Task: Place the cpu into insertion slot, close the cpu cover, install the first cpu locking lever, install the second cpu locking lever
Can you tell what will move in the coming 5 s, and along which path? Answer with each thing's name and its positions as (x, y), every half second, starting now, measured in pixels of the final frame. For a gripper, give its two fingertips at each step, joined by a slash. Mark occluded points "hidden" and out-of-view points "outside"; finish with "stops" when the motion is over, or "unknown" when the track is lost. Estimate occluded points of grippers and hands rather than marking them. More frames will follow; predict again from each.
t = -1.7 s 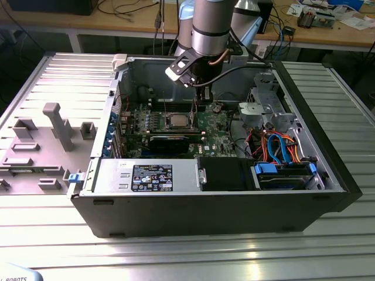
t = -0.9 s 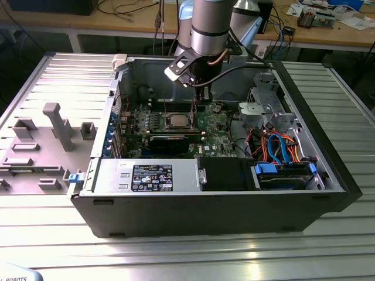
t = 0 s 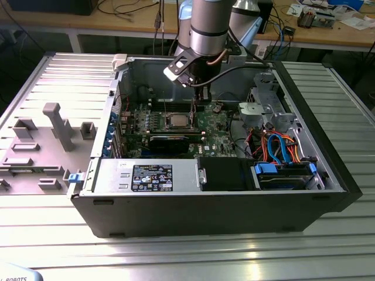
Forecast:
metal cpu cover: (193, 114) (192, 114) (192, 114) (192, 114) (191, 114) (191, 114) (188, 114) (181, 119) stops

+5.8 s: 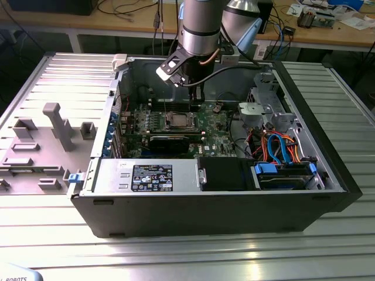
gripper: (193, 110)/(193, 110) (193, 111)/(193, 110) (187, 112)/(187, 112) (179, 114)/(179, 114) (175, 115)/(175, 115) (174, 116)/(174, 116) stops

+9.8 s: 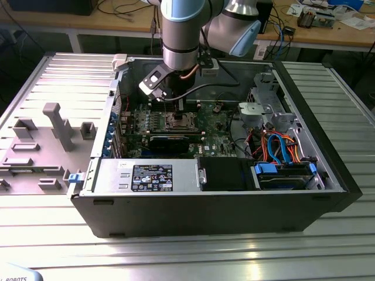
gripper: (178, 119)/(178, 119) (178, 119)/(178, 119) (178, 119)/(178, 119) (178, 119)/(178, 119) (179, 114)/(179, 114) (179, 107)/(179, 107) (179, 102)/(179, 102) stops

